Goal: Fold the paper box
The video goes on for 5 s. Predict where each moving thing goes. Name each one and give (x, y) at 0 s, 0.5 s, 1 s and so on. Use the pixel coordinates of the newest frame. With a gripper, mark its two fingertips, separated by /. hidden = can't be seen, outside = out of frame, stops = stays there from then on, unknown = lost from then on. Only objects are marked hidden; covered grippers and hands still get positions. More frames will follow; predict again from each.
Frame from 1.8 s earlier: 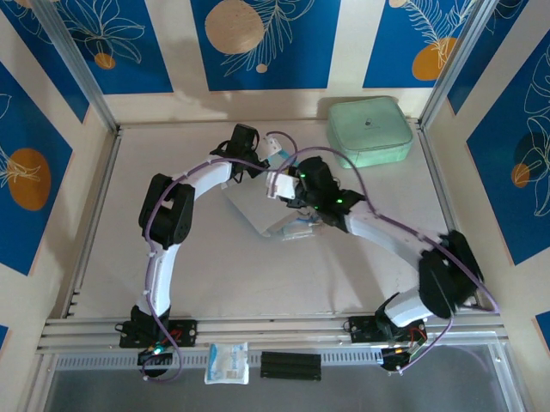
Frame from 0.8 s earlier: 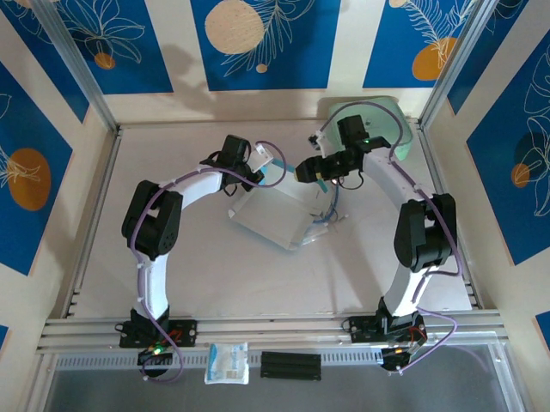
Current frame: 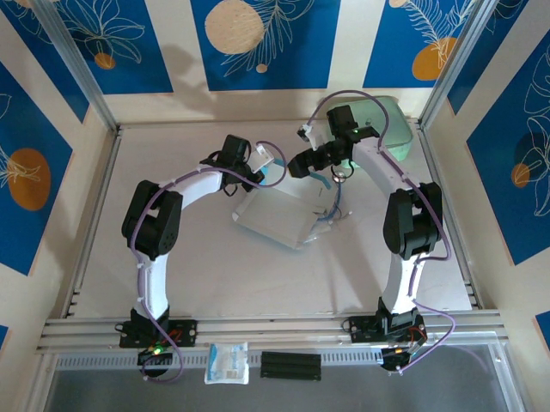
robot's left gripper: (262, 176)/(262, 176) (262, 176)/(262, 176) (261, 176)/(265, 181) (261, 174)/(266, 182) (258, 170)/(266, 181) (253, 168)/(266, 183) (243, 161)/(254, 172) (253, 165)/(258, 171) (259, 168)/(262, 172) (262, 172)/(264, 174) (266, 171)/(266, 171)
robot's right gripper: (290, 172)/(306, 163) (293, 182)/(301, 176) (294, 185)/(297, 182) (293, 186)/(296, 182) (292, 186)/(295, 182) (292, 186)/(295, 182) (292, 186)/(295, 182) (293, 186)/(296, 182) stops

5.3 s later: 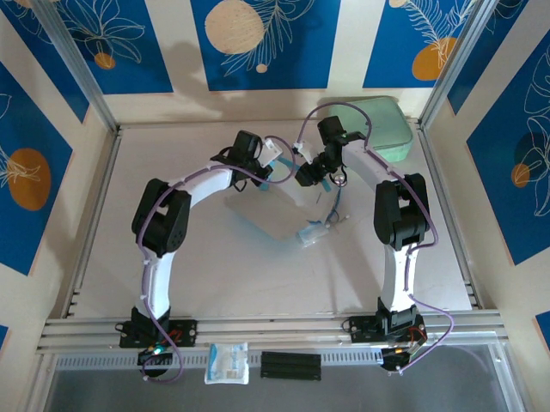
blue and white paper box: (280, 200) (280, 200) (280, 201) (280, 202) (280, 203) (280, 203) (279, 204) (279, 205) (279, 205) (279, 207) (278, 211)
robot's left gripper: (268, 169)/(269, 171) (268, 170)/(271, 174) (268, 173)/(269, 175) (262, 171)/(267, 176) (260, 172)/(263, 174) (262, 174)/(263, 175) (259, 174)/(265, 177) (262, 177)/(262, 177) (259, 185)/(259, 185) (251, 184)/(265, 191) (243, 183)/(266, 194)

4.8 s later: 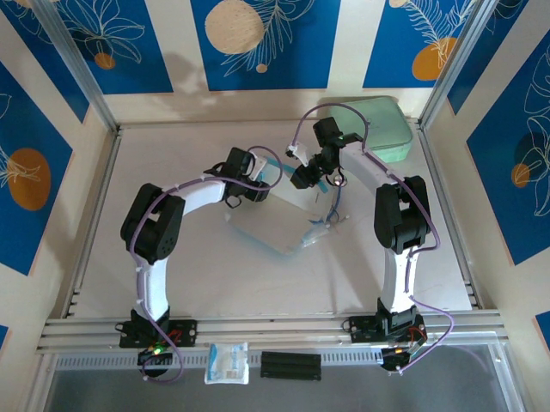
blue and white paper box: (279, 208) (276, 215) (260, 227) (260, 227) (261, 227) (261, 227) (262, 227) (263, 227) (264, 227) (266, 226) (271, 224)
robot's left gripper: (249, 183)/(264, 190) (225, 175)/(252, 183) (203, 194)/(231, 190) (205, 189)/(230, 181) (220, 190)/(238, 182) (223, 189)/(240, 182) (226, 193)/(241, 186) stops
robot's right gripper: (293, 184)/(296, 180) (285, 189)/(287, 184) (265, 207)/(266, 190) (270, 182)/(283, 168) (280, 193)/(299, 198) (279, 185)/(297, 191) (273, 187)/(293, 193) (278, 191)/(289, 195) (284, 216)/(301, 219) (283, 211)/(306, 213) (282, 209)/(307, 212)

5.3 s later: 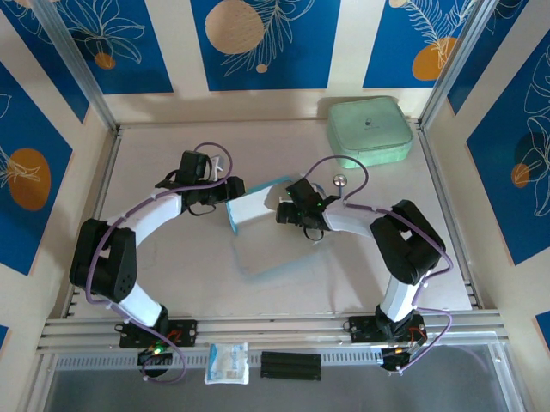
blue and white paper box: (272, 225) (272, 225) (273, 224) (271, 225) (272, 227) (272, 231) (271, 233) (268, 234) (256, 235) stops
robot's left gripper: (228, 194)/(244, 190) (228, 195)/(244, 190) (228, 195)/(244, 190) (228, 195)/(244, 190) (225, 194)/(244, 191) (224, 184)/(245, 187) (236, 192)/(253, 202) (245, 193)/(263, 209) (240, 201)/(255, 215) (238, 207)/(247, 214) (235, 201)/(248, 211)
robot's right gripper: (285, 215)/(309, 217) (285, 213)/(307, 212) (285, 208)/(302, 206) (280, 211)/(293, 209) (275, 213)/(291, 210) (317, 190)/(338, 190) (303, 199)/(318, 194) (300, 197)/(300, 196) (285, 196)/(286, 196) (283, 197)/(283, 197) (280, 202)/(281, 201)

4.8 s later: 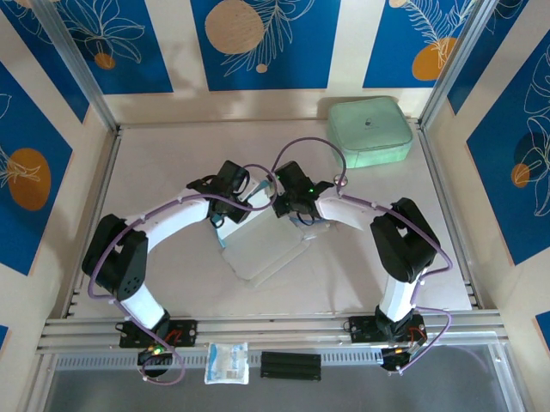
robot's left gripper: (236, 204)/(245, 211) (232, 193)/(254, 206) (198, 221)/(220, 213) (202, 231)/(216, 217) (207, 224)/(216, 213) (207, 217)/(218, 211) stops
robot's right gripper: (279, 201)/(280, 201) (278, 200)/(279, 199) (277, 199)/(277, 199) (274, 202)/(275, 201) (268, 211)/(275, 209) (273, 221)/(288, 215) (316, 192)/(329, 190) (296, 202)/(305, 195) (287, 211)/(292, 204) (279, 211)/(282, 206) (273, 206)/(277, 198)

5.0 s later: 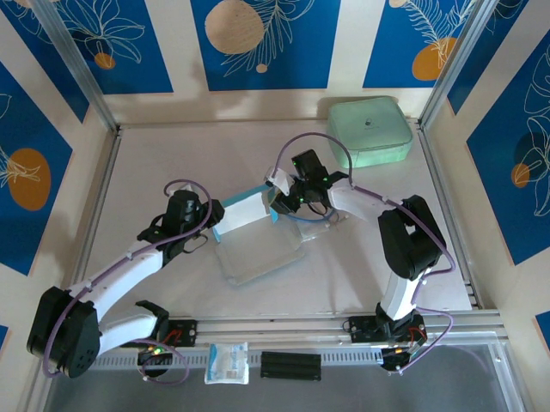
blue and white paper box: (256, 235) (258, 232) (259, 230) (259, 229) (259, 229) (260, 228) (260, 228) (261, 229) (271, 232) (281, 236) (287, 238)
robot's left gripper: (209, 214)/(220, 207) (210, 214)/(221, 208) (209, 214)/(220, 208) (209, 217)/(220, 210) (209, 217)/(221, 211) (209, 217)/(221, 211) (200, 218)/(217, 210) (191, 217)/(211, 208) (181, 197)/(204, 194) (168, 209)/(194, 208) (167, 213)/(194, 213)
robot's right gripper: (273, 205)/(277, 198) (270, 204)/(275, 193) (270, 194)/(273, 190) (267, 191)/(270, 187) (269, 197)/(272, 194) (272, 194)/(272, 194) (272, 193)/(273, 193) (272, 194)/(272, 194) (283, 180)/(284, 179) (284, 214)/(283, 213) (260, 226)/(259, 225)

